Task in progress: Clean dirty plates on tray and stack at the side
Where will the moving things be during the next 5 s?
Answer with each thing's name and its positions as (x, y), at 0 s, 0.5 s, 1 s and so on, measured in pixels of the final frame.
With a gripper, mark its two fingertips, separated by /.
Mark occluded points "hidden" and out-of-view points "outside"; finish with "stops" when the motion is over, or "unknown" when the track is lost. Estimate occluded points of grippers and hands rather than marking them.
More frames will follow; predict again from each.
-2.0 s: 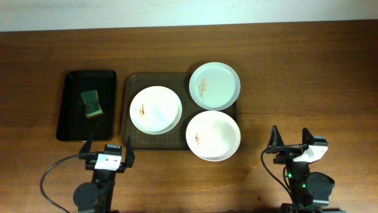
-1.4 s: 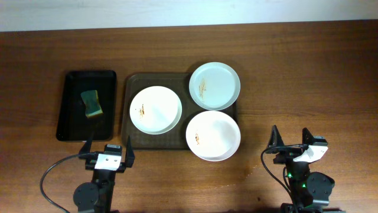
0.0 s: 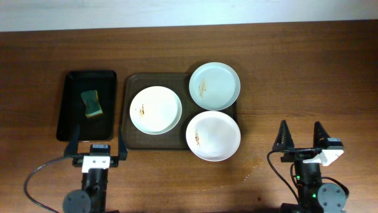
green and yellow sponge: (92, 104) (92, 104) (92, 104) (92, 104) (92, 104) (93, 103) (92, 97) (91, 86) (110, 89) (128, 94) (145, 99)
cream white plate: (155, 110) (155, 110) (155, 110) (156, 110) (156, 110) (156, 110) (156, 110) (155, 109) (157, 107) (159, 105) (161, 103)
robot's left gripper: (80, 125)/(117, 126) (84, 73)/(118, 81) (96, 78)/(124, 79) (69, 89)/(98, 79) (89, 102)/(105, 95) (91, 105)/(98, 102) (89, 84)/(89, 84) (84, 82)/(84, 82) (147, 96)/(147, 96) (154, 108)/(154, 108) (159, 92)/(159, 92)
robot's right gripper: (285, 120)/(317, 121) (268, 83)/(296, 82) (183, 74)/(206, 68) (178, 104)/(182, 103) (180, 106)/(180, 106) (180, 106)/(180, 106) (180, 105)/(180, 105) (180, 105)/(180, 105) (187, 102)/(187, 102) (187, 103)/(187, 103) (189, 101)/(189, 101)

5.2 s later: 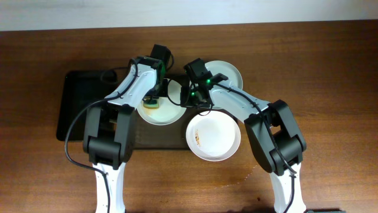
green and yellow sponge: (152, 101) (147, 105) (148, 105) (158, 104) (162, 114) (145, 99) (128, 83) stops
cream white plate: (162, 102) (159, 105) (159, 105) (160, 102) (158, 106) (163, 101) (167, 96) (178, 83) (215, 74) (252, 65) (282, 89)
robot's left gripper: (153, 97)/(153, 97) (158, 98)/(158, 98) (149, 104)/(149, 104) (147, 97)/(147, 97) (166, 112)/(166, 112) (136, 85)/(136, 85) (130, 80)/(130, 80) stops
robot's right gripper: (186, 103)/(186, 103) (181, 103)/(181, 103) (182, 104)/(182, 104) (183, 103)/(183, 103) (182, 104)/(182, 104) (183, 104)/(183, 104) (192, 87)/(192, 87) (202, 75)/(202, 75) (190, 72)/(190, 72) (275, 64)/(275, 64) (309, 99)/(314, 101)

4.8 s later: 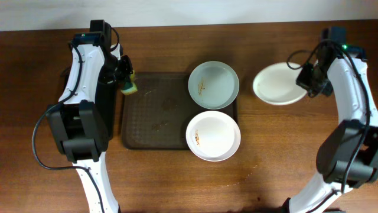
green and yellow sponge: (128, 83) (128, 83) (128, 83) (128, 83) (129, 84) (137, 90) (144, 97) (150, 103) (152, 106) (155, 106) (163, 109)
cream white plate: (281, 84) (285, 97) stops
pale pink plate: (213, 135) (213, 135) (213, 135) (193, 120) (175, 108) (171, 109) (166, 110) (163, 110) (163, 107) (162, 107) (160, 111)
robot's left gripper: (130, 80)/(130, 80) (130, 80)/(130, 80) (130, 81)/(130, 81) (130, 80)/(130, 80) (129, 81)/(129, 81) (129, 81)/(129, 81) (136, 88)/(136, 88) (156, 103)/(156, 103) (158, 117)/(158, 117) (145, 97)/(145, 97) (166, 115)/(166, 115)
robot's right gripper: (308, 90)/(308, 90) (290, 88)/(301, 95) (234, 131)/(247, 133) (238, 139)/(238, 139) (189, 103)/(190, 103) (181, 112)/(191, 112) (187, 112)/(187, 112) stops

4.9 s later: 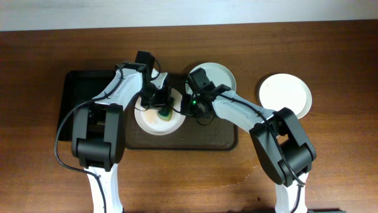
green and yellow sponge: (166, 110) (146, 103) (154, 116) (155, 110) (151, 105) (144, 76) (136, 73) (133, 73) (131, 73) stops
pale pink plate: (160, 111) (157, 108) (160, 114) (161, 110) (160, 108) (160, 113) (163, 113) (172, 98) (181, 84) (236, 81) (292, 86)
robot's left gripper: (170, 111)/(170, 111) (147, 96)/(147, 96) (155, 116)/(155, 116) (160, 111)/(160, 111) (153, 109)/(153, 109) (144, 65)/(144, 65) (137, 68)/(137, 68) (137, 68)/(137, 68) (134, 67)/(134, 67) (131, 67)/(131, 67) (131, 68)/(131, 68)
robot's right gripper: (185, 111)/(185, 111) (182, 112)/(183, 112) (185, 112)/(185, 112) (186, 112)/(186, 112) (185, 113)/(185, 113) (184, 112)/(187, 113) (189, 104)/(189, 104) (203, 81)/(203, 81) (201, 79)/(201, 79) (250, 76)/(250, 76) (306, 98)/(317, 106)

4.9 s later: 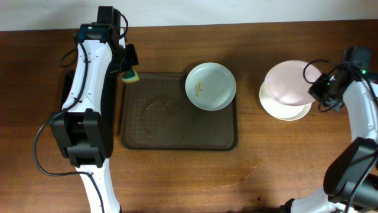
green and yellow sponge: (129, 73) (129, 73) (129, 73) (129, 73) (143, 86) (157, 98) (165, 100) (166, 110) (158, 95) (148, 86) (137, 78)
pale pink plate: (293, 83) (288, 94) stops
pale blue plate: (211, 86) (211, 86) (200, 96) (185, 106) (180, 103) (175, 99) (174, 98) (174, 100) (172, 96) (180, 95) (187, 94)
robot's left gripper: (131, 68)/(131, 68) (131, 68)/(131, 68) (131, 68)/(131, 68) (131, 68)/(131, 68) (135, 69)/(135, 69) (162, 97)/(162, 97) (166, 96)/(166, 96) (169, 108)/(169, 108) (155, 90)/(155, 90) (181, 94)/(181, 94) (137, 73)/(137, 73)
robot's right gripper: (316, 96)/(316, 96) (243, 84)/(251, 88) (221, 108)/(221, 108) (202, 91)/(213, 91) (203, 107)/(204, 107) (197, 105)/(197, 105) (197, 105)/(197, 105) (197, 105)/(197, 105) (196, 104)/(196, 104) (196, 105)/(196, 105) (206, 102)/(206, 102)

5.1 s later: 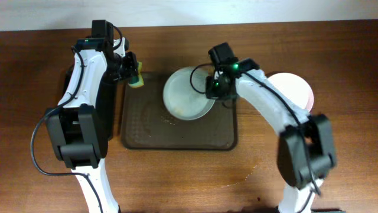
green and yellow sponge: (135, 76) (133, 77) (132, 78) (132, 78) (102, 91) (97, 105) stops
pale blue plate: (189, 93) (200, 77) (231, 79) (290, 89) (287, 96) stops
robot's left gripper: (137, 73)/(137, 73) (134, 74)/(134, 74) (134, 75)/(134, 75) (134, 75)/(134, 75) (104, 87)/(104, 87) (74, 105)/(100, 94) (90, 66)/(121, 56) stops
robot's right gripper: (216, 91)/(217, 91) (221, 76)/(221, 76) (245, 84)/(245, 84) (316, 101)/(316, 101) (285, 92)/(308, 107) (286, 88)/(311, 102) (318, 80)/(353, 95) (307, 83)/(341, 96) (274, 117)/(307, 116) (268, 127)/(298, 126) (268, 128)/(298, 128)

